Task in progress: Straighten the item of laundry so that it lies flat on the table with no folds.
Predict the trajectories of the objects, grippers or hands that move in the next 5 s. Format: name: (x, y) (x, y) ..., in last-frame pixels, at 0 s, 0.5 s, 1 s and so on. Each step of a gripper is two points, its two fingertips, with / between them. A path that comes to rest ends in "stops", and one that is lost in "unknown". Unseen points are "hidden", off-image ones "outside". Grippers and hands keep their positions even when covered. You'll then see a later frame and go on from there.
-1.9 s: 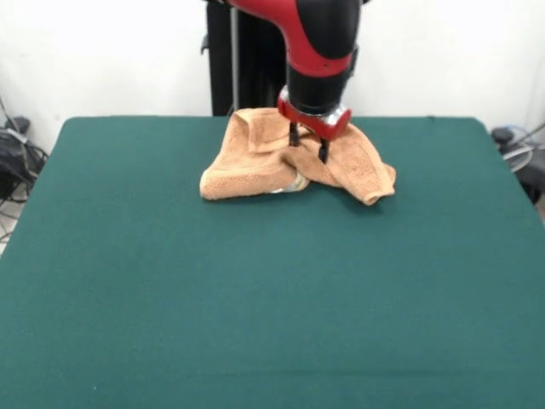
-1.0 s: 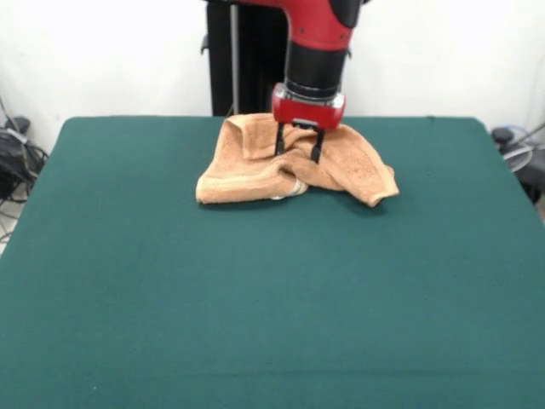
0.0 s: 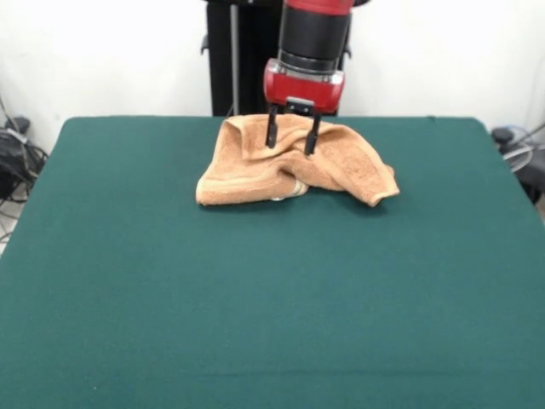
gripper: (306, 152)/(278, 147) (307, 151)/(278, 147) (315, 159)/(287, 156) (328, 158)/(300, 155) (345, 156)/(317, 154) (367, 144)/(340, 142) (387, 127)/(360, 123) (371, 105)/(346, 99) (355, 103)/(330, 94) (339, 116)/(314, 107) (339, 134)/(314, 126)

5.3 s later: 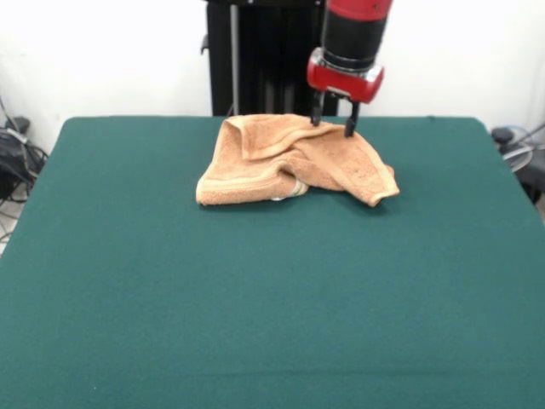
gripper: (346, 134)/(321, 127) (358, 131)/(333, 124) (364, 126)/(339, 119) (351, 118)/(326, 110) (341, 119)/(318, 110) (331, 116)/(308, 106) (327, 120)/(304, 110) (319, 131)/(297, 121) (312, 136)/(291, 126) (309, 137)/(288, 127) (301, 141)/(280, 130)

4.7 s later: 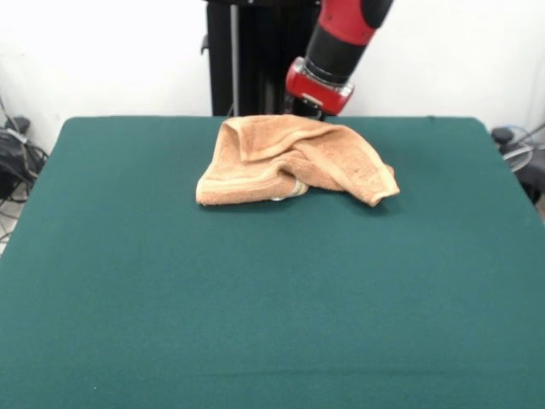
gripper: (308, 138)/(286, 128) (299, 143)/(277, 132) (295, 150)/(274, 139) (295, 150)/(274, 139) (294, 151)/(273, 142) (295, 151)/(272, 144) (295, 151)/(272, 143) (296, 150)/(275, 141) (302, 142)/(280, 133) (318, 128)/(295, 119) (324, 113)/(301, 104)

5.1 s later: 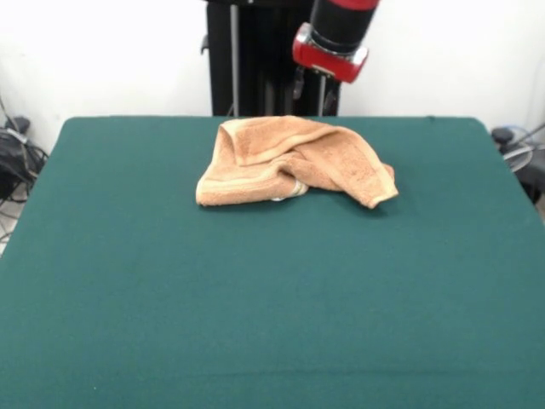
gripper: (326, 107)/(302, 98) (333, 106)/(308, 97) (329, 114)/(304, 105) (316, 127)/(290, 117) (310, 145)/(283, 135) (312, 159)/(285, 150) (310, 171)/(283, 162) (311, 185)/(284, 176) (310, 188)/(284, 180) (311, 185)/(285, 177) (308, 182)/(282, 174)

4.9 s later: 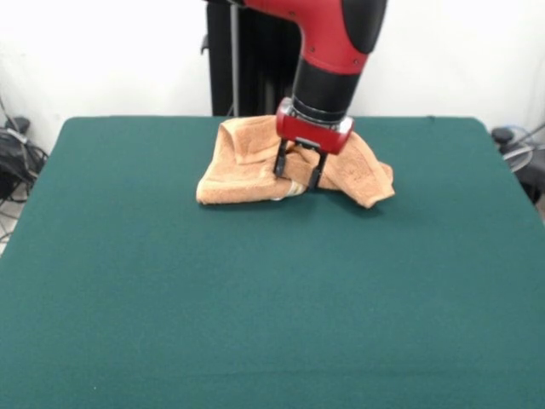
orange towel: (292, 161) (291, 159) (291, 159) (292, 158) (292, 158) (292, 158) (293, 157) (295, 155) (296, 154) stops
gripper: (309, 184)/(283, 176) (308, 181)/(282, 173) (307, 179)/(285, 172) (293, 172)/(293, 172) (299, 170)/(299, 170) (327, 140)/(327, 140) (351, 142)/(351, 142) (351, 145)/(351, 145) (353, 150)/(353, 150) (366, 139)/(366, 139) (387, 104)/(387, 104)

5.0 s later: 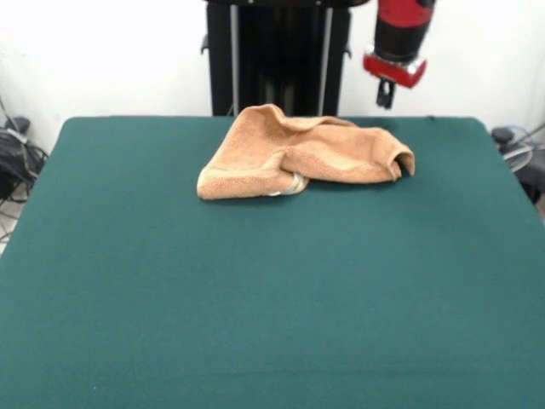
gripper: (387, 104)/(387, 104) (390, 80)/(390, 80) (385, 60)/(385, 60) (379, 56)/(379, 56) (375, 75)/(375, 75) (361, 90)/(361, 90) (358, 106)/(358, 106) (367, 136)/(367, 136) (370, 158)/(370, 158) (357, 165)/(357, 165) (355, 170)/(355, 170)

